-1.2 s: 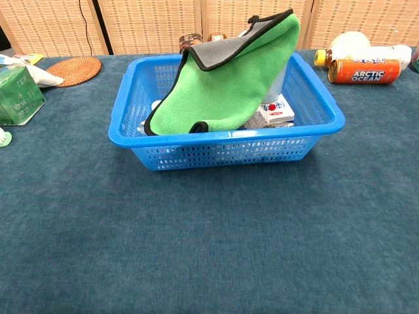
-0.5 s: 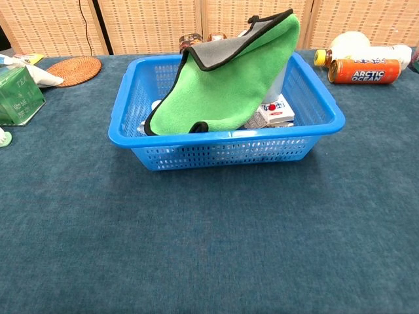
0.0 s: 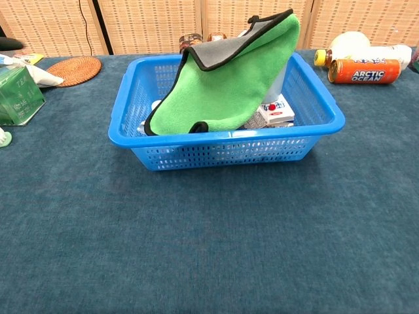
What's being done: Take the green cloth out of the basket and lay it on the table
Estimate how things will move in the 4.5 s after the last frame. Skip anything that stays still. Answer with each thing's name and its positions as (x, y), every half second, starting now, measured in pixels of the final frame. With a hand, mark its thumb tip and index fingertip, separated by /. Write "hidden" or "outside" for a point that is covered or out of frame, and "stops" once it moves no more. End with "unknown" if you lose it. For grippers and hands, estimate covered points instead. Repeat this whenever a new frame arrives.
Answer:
green cloth with black trim: (223, 80) (223, 80) (224, 81) (211, 75) (185, 60) (93, 44) (26, 40) (36, 63) (60, 99) (68, 114)
five-fingered robot hand: (23, 45)/(43, 0) (139, 68)/(183, 9) (218, 82)/(263, 21) (228, 60)/(259, 25) outside outside outside outside (60, 48)/(77, 22) outside

